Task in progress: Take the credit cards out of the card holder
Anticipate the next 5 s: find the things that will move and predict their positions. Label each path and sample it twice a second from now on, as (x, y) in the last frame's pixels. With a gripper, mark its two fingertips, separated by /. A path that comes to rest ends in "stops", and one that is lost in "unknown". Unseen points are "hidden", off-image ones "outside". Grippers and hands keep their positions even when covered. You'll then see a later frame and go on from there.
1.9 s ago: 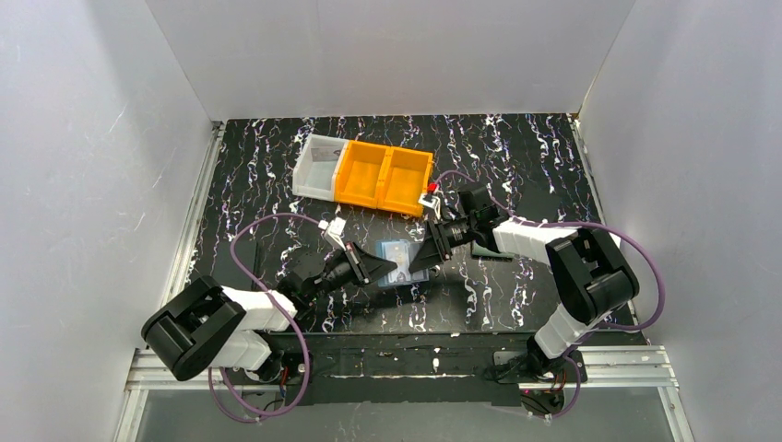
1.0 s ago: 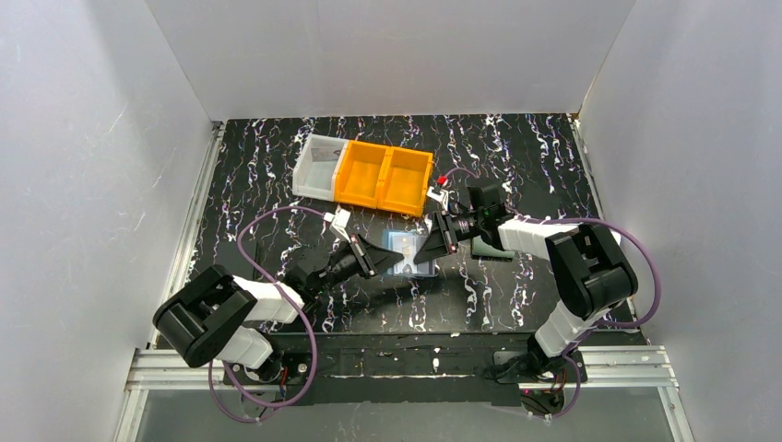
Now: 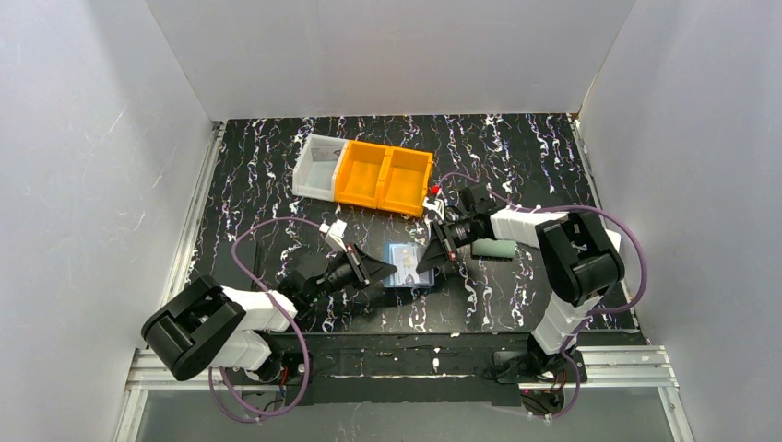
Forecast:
silver credit card: (414, 263) (418, 272) (415, 272) (414, 272) (413, 271) (413, 271) (415, 270) (416, 270) (397, 273) (380, 265) (395, 254)
left gripper: (397, 267)/(395, 271) (392, 278)/(390, 282) (382, 285)/(380, 289) (379, 279)/(376, 284) (381, 277)/(373, 287) (391, 278)/(375, 289) (408, 270)/(388, 280) (413, 271)/(405, 276) (394, 277)/(391, 281) (377, 272)/(375, 276) (393, 261)/(390, 264)
right gripper: (415, 270)/(419, 272) (420, 277)/(424, 279) (423, 276)/(426, 278) (423, 276)/(426, 278) (423, 273)/(426, 276) (424, 272)/(428, 275) (424, 273)/(428, 276) (428, 274)/(431, 276) (427, 269)/(431, 277) (420, 271)/(429, 284) (417, 268)/(430, 284)

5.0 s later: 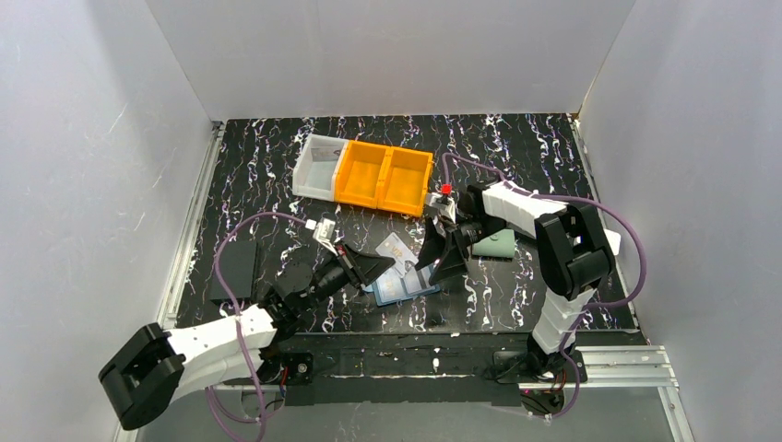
silver credit card: (397, 254) (406, 258) (415, 263) (413, 272) (415, 275) (418, 279) (413, 274) (414, 267) (416, 260) (420, 263) (425, 271)
left gripper: (395, 260)/(392, 264) (392, 258)/(380, 272) (390, 256)/(368, 281) (398, 275)/(370, 284) (411, 285)/(387, 290) (411, 277)/(403, 281) (403, 274)/(399, 278) (403, 270)/(401, 274) (407, 264)/(404, 268) (396, 251)/(375, 268) (401, 251)/(371, 264)
right gripper: (417, 267)/(430, 283) (422, 269)/(431, 278) (428, 270)/(431, 273) (426, 276)/(430, 278) (428, 278)/(431, 281) (429, 281)/(432, 283) (430, 266)/(437, 280) (433, 255)/(439, 277) (430, 261)/(433, 268) (434, 264)/(438, 268) (440, 270)/(444, 273)

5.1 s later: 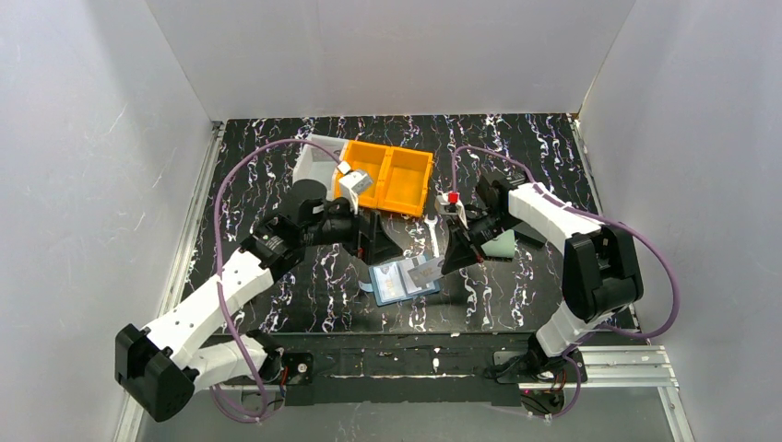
left gripper: (402, 252)/(373, 264) (416, 278)/(386, 290) (430, 275)/(404, 279) (417, 271)/(399, 274) (403, 266)/(393, 270) (337, 192)/(330, 198) (323, 167)/(317, 171) (318, 156)/(312, 160) stops
right gripper: (441, 271)/(445, 274) (442, 276)/(446, 278) (443, 275)/(448, 279) (443, 269)/(451, 280) (442, 263)/(454, 282) (449, 249)/(457, 271) stops

